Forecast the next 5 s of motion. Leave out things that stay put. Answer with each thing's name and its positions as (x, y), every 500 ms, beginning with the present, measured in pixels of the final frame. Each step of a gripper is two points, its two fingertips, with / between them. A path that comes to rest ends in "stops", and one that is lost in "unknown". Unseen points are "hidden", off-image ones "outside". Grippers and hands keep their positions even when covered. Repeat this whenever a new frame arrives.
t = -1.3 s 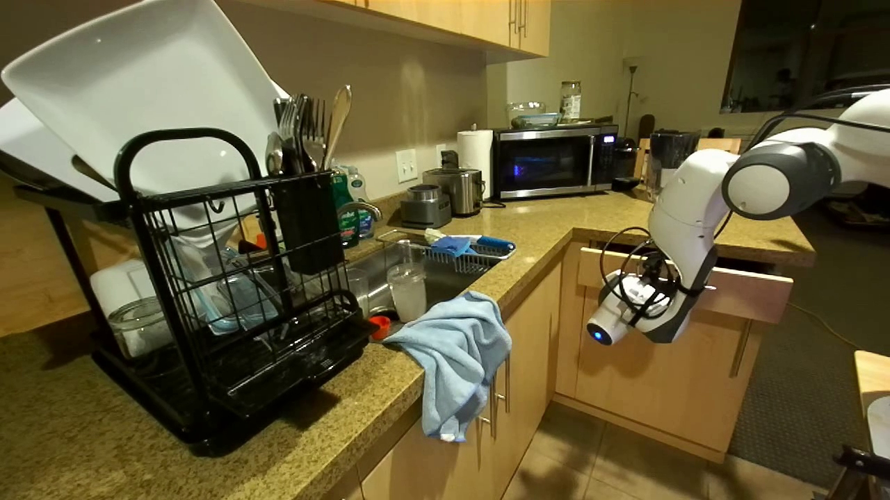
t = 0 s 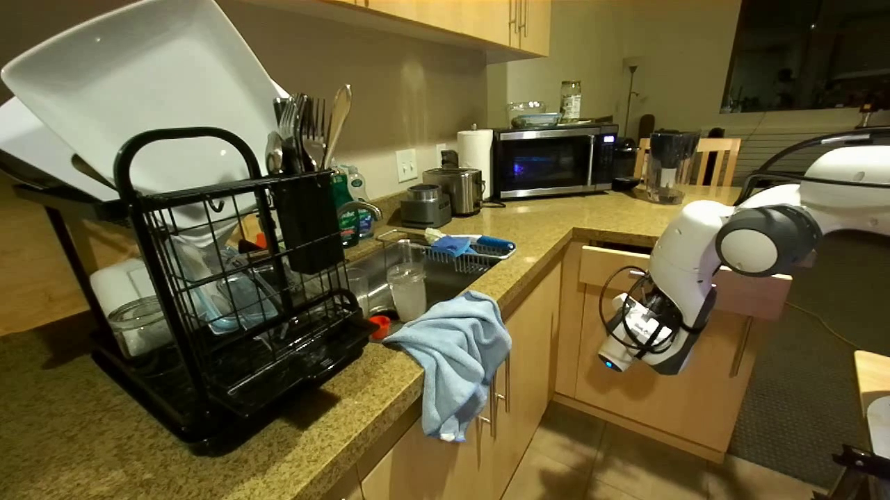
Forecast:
gripper: (675, 263)/(679, 283) (684, 266)/(695, 288) (688, 263)/(703, 285) (691, 260)/(709, 284) (696, 260)/(715, 283) (705, 252)/(718, 276) (706, 252)/(710, 276) (703, 244)/(703, 266) (706, 246)/(701, 267) (672, 244)/(660, 267) (653, 252)/(635, 274)

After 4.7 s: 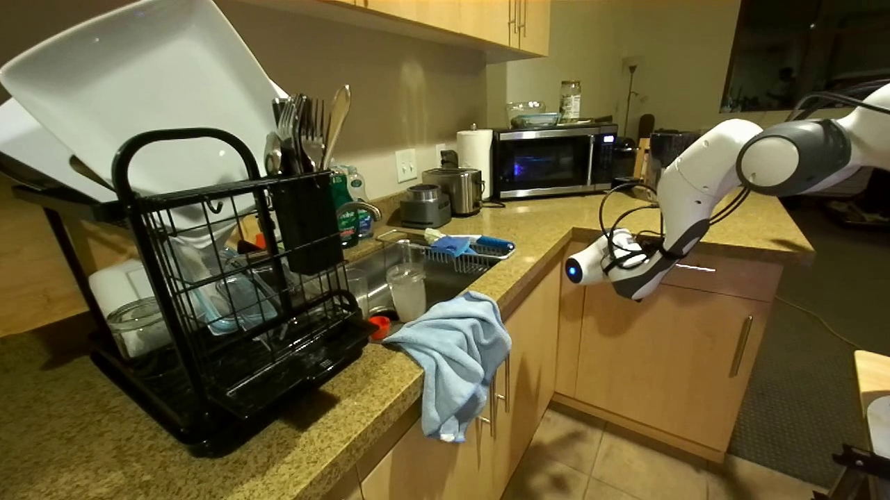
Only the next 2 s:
gripper: (664, 246)/(650, 269) (649, 253)/(630, 275) (639, 256)/(620, 277) (637, 254)/(623, 275) (650, 249)/(641, 271)

